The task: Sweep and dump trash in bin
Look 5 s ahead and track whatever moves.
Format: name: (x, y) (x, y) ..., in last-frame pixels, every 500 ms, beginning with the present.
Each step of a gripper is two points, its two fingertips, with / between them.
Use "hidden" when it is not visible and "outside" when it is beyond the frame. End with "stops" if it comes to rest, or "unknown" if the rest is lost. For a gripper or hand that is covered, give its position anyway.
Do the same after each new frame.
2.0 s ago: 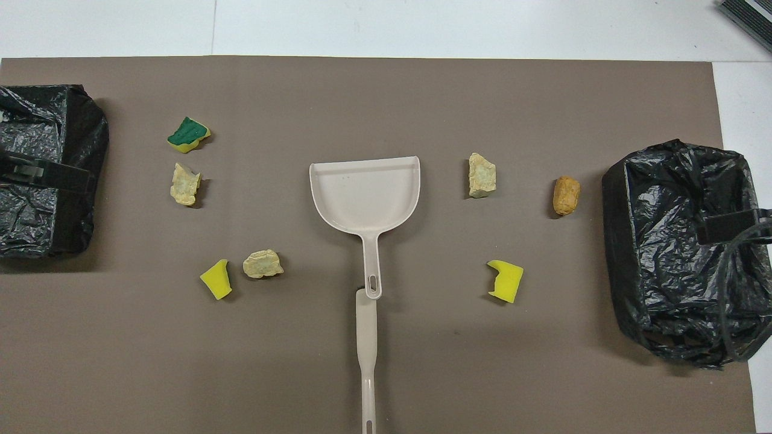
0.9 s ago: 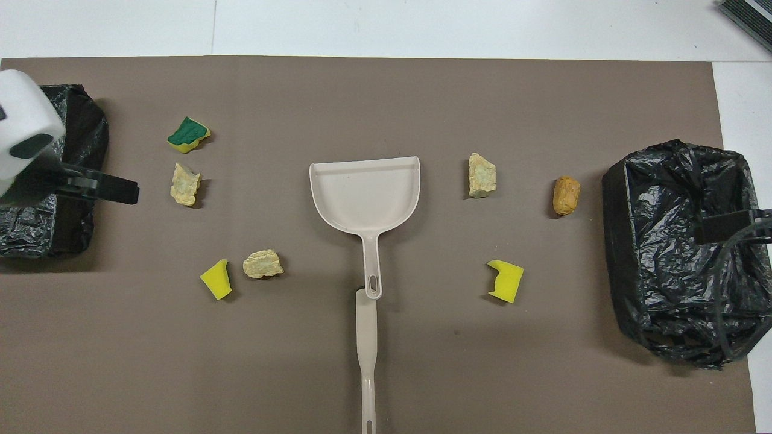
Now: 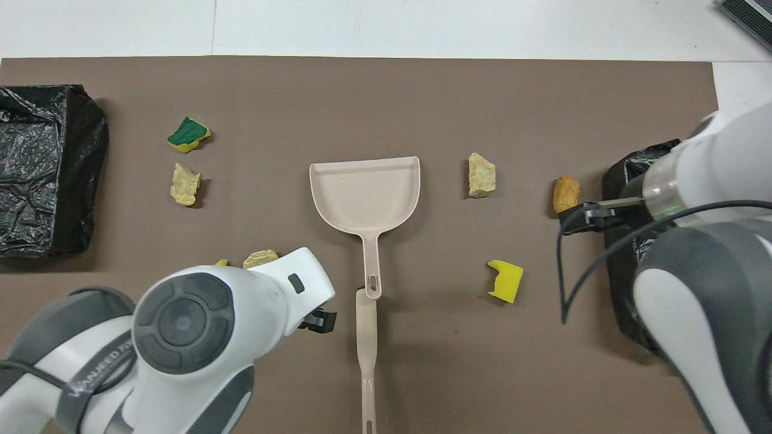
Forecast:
beige dustpan: (365, 212) (365, 212) (365, 212) (365, 212) (365, 212) (366, 212) (367, 212) (365, 214) (362, 219) (393, 226) (392, 244)
beige hand brush: (367, 360) (367, 360) (367, 360) (367, 360) (367, 360) (358, 358) (304, 343) (232, 319) (150, 290) (159, 300) (202, 289)
robot's left gripper: (315, 312)/(260, 299) (371, 362)/(320, 351) (391, 404)/(342, 398) (393, 412)/(345, 407) (380, 408)/(353, 406) (367, 402)/(354, 401) (320, 395)/(307, 393) (229, 358)/(214, 358) (155, 329)/(139, 331) (170, 337)/(155, 340) (211, 327)/(198, 328)
robot's right gripper: (626, 224)/(567, 228) (487, 238)/(436, 237) (439, 246)/(390, 241) (412, 250)/(366, 245) (395, 255)/(348, 251) (392, 264)/(350, 264) (379, 262)/(364, 262) (404, 255)/(390, 262) (424, 235)/(416, 249) (464, 208)/(466, 224) (459, 216)/(462, 232)

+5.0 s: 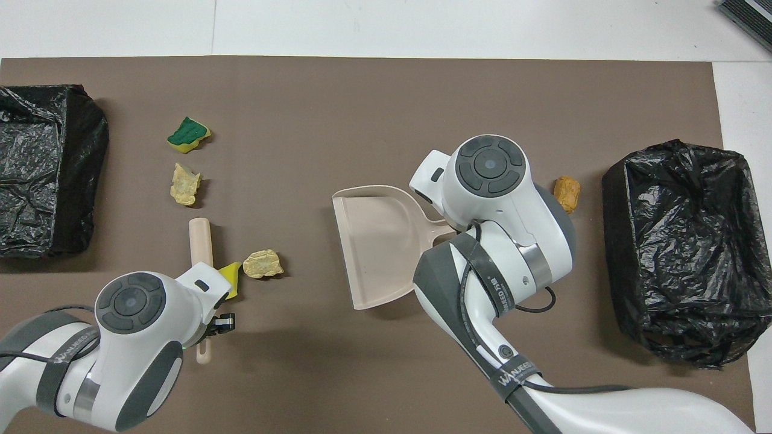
beige hand brush: (203, 289) (192, 258) (128, 177) (122, 130) (148, 147) (180, 210) (188, 230) (179, 252) (162, 273) (197, 281) (281, 286)
green and yellow sponge piece: (188, 135) (188, 135) (188, 135) (188, 135) (194, 141) (229, 206) (245, 229) (251, 236) (251, 236) (273, 236) (325, 235)
pale bread piece: (185, 184) (185, 184) (185, 184) (185, 184) (185, 184) (192, 231) (198, 248) (202, 251) (201, 250) (232, 252) (305, 261)
yellow sponge wedge: (227, 280) (224, 262) (223, 257) (223, 257) (223, 257) (223, 257) (229, 267) (232, 272) (232, 272) (261, 273) (331, 275)
pale bread piece: (263, 264) (264, 263) (264, 263) (264, 263) (264, 263) (264, 263) (264, 263) (264, 263) (264, 263) (288, 261) (347, 258)
robot's left gripper: (211, 327)/(198, 328) (190, 302)/(176, 301) (112, 221)/(98, 217) (95, 165)/(84, 157) (122, 179)/(113, 171) (153, 246)/(145, 237) (177, 280)/(167, 273) (175, 289)/(160, 288) (154, 316)/(140, 318) (206, 315)/(192, 317) (289, 325)/(276, 325)
robot's right gripper: (459, 216)/(462, 231) (452, 227)/(453, 242) (448, 235)/(448, 250) (442, 242)/(441, 257) stops

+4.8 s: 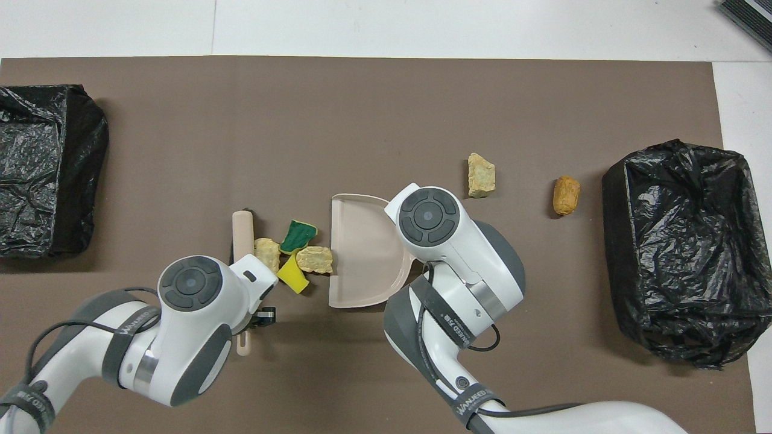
beige dustpan: (382, 251) (382, 251) (382, 251) (388, 247) (404, 234) (452, 205) (565, 196) (695, 220) (763, 234) stops
beige hand brush: (244, 282) (326, 291) (333, 288) (318, 283) (296, 286) (308, 315) (343, 360) (361, 383) (368, 391) stops
green and yellow sponge piece: (298, 236) (357, 234) (360, 228) (363, 223) (379, 209) (427, 176) (539, 167) (662, 188) (736, 200) (660, 203) (649, 207)
pale bread piece: (267, 254) (350, 268) (355, 264) (359, 261) (374, 250) (419, 222) (530, 218) (657, 243) (731, 254) (655, 252) (647, 255)
yellow sponge wedge: (293, 274) (376, 277) (383, 272) (387, 269) (404, 259) (452, 234) (565, 230) (696, 251) (763, 261) (716, 259) (690, 269)
pale bread piece: (315, 259) (384, 256) (388, 253) (392, 249) (410, 238) (460, 210) (572, 203) (701, 224) (767, 235) (701, 220) (675, 218)
robot's left gripper: (253, 321)/(241, 321) (330, 333)/(318, 332) (343, 329)/(331, 329) (333, 324)/(320, 325) (304, 331)/(289, 332) (318, 358)/(304, 360) (355, 413)/(341, 415) outside outside outside outside
robot's right gripper: (443, 242)/(442, 257) (443, 242)/(442, 257) (443, 242)/(442, 257) (447, 240)/(446, 256) (467, 229)/(466, 245) (523, 209)/(521, 226) (649, 204)/(647, 223) outside outside outside outside

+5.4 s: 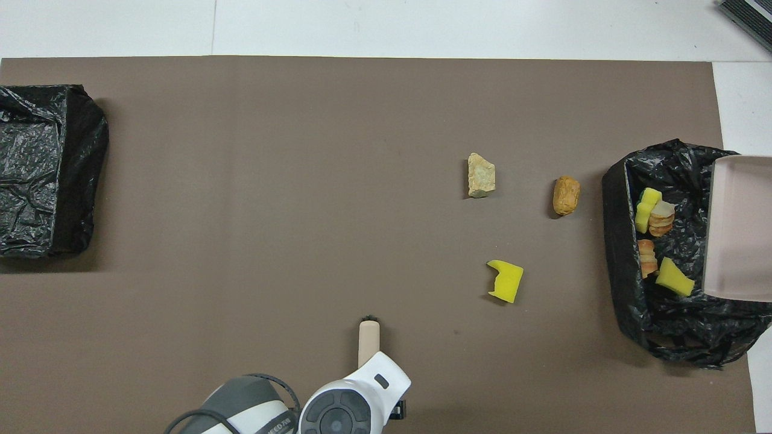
beige dustpan: (766, 228) (672, 152) (555, 143) (438, 173) (379, 197) (355, 206) (354, 198) (361, 192) stops
robot's left gripper: (386, 406)/(337, 407) (316, 306)/(264, 304) (193, 231)/(137, 223) (102, 189)/(35, 179) (83, 201)/(17, 188) (78, 188)/(10, 174) stops
robot's right gripper: outside outside/(756, 224) (602, 214)/(583, 221) (464, 235)/(447, 238) (383, 260)/(368, 261) (362, 265)/(346, 266) (367, 250)/(352, 250) (371, 246)/(356, 246) (384, 245)/(348, 246) (403, 250)/(351, 251) (430, 322)/(375, 324)

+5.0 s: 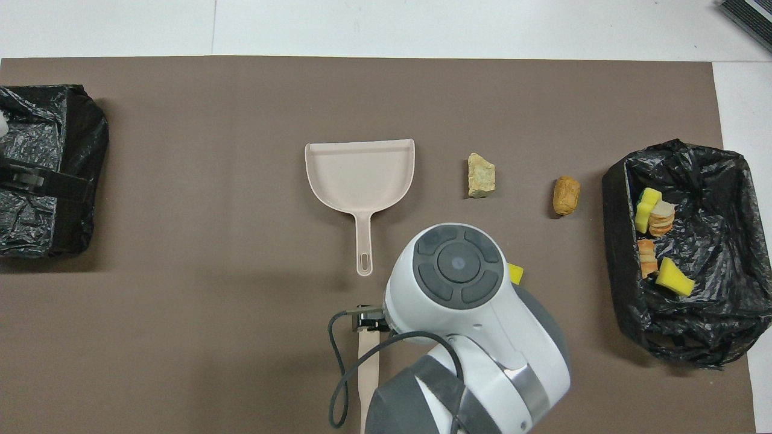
beige dustpan: (361, 194) (361, 194) (361, 194) (361, 194) (361, 194) (362, 194) (367, 191) (349, 179) (352, 182) stops
beige hand brush: (369, 383) (369, 383) (369, 383) (369, 383) (368, 384) (367, 386) (384, 386) (438, 371) (491, 308) (549, 238) (597, 204)
robot's left gripper: (82, 187)/(14, 173) (138, 193)/(76, 174) (292, 197)/(239, 182) (356, 234)/(310, 220) (379, 252)/(335, 240) (378, 248)/(346, 243) (360, 244)/(351, 241) (320, 216)/(316, 214) (333, 232)/(304, 214) (338, 242)/(303, 220) (330, 227)/(320, 221)
robot's right gripper: (431, 320)/(375, 322) (398, 395)/(347, 399) (391, 429)/(344, 428) outside outside outside outside outside (514, 349)/(499, 350) (571, 281)/(556, 285) (634, 242)/(620, 248)

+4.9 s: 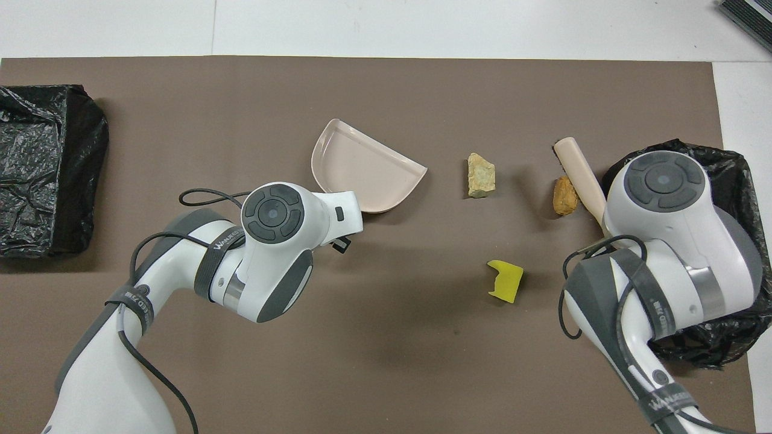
beige dustpan: (356, 184) (357, 181) (358, 182) (350, 193) (338, 208) (338, 212) (346, 218) (346, 218) (345, 218) (344, 218) (341, 224)
beige hand brush: (596, 205) (605, 199) (547, 215) (547, 199) (572, 198) (552, 212) (511, 223) (461, 233) (406, 239) (455, 229) (498, 237)
pale bread piece: (481, 176) (481, 176) (481, 176) (475, 176) (473, 176) (473, 176) (460, 180) (416, 194) (369, 209) (356, 213) (353, 218)
brown nugget: (566, 195) (566, 195) (519, 204) (488, 208) (482, 209) (482, 209) (473, 211) (435, 231) (409, 252) (406, 258) (405, 260)
robot's left gripper: (329, 230)/(318, 223) (339, 229)/(313, 212) (332, 228)/(319, 220) (307, 227)/(299, 214) (277, 221)/(275, 206) (278, 222)/(277, 206) (285, 225)/(285, 210) (285, 227)/(284, 211) (284, 227)/(284, 212) (284, 227)/(283, 212) (281, 239)/(281, 224)
robot's right gripper: (629, 247)/(615, 252) (635, 237)/(622, 242) (575, 252)/(563, 257) (565, 240)/(552, 244) (605, 232)/(592, 238) (577, 247)/(566, 252) (534, 256)/(522, 262) (484, 268)/(473, 273) (428, 282)/(417, 286) (454, 269)/(442, 272) (547, 319)/(533, 321)

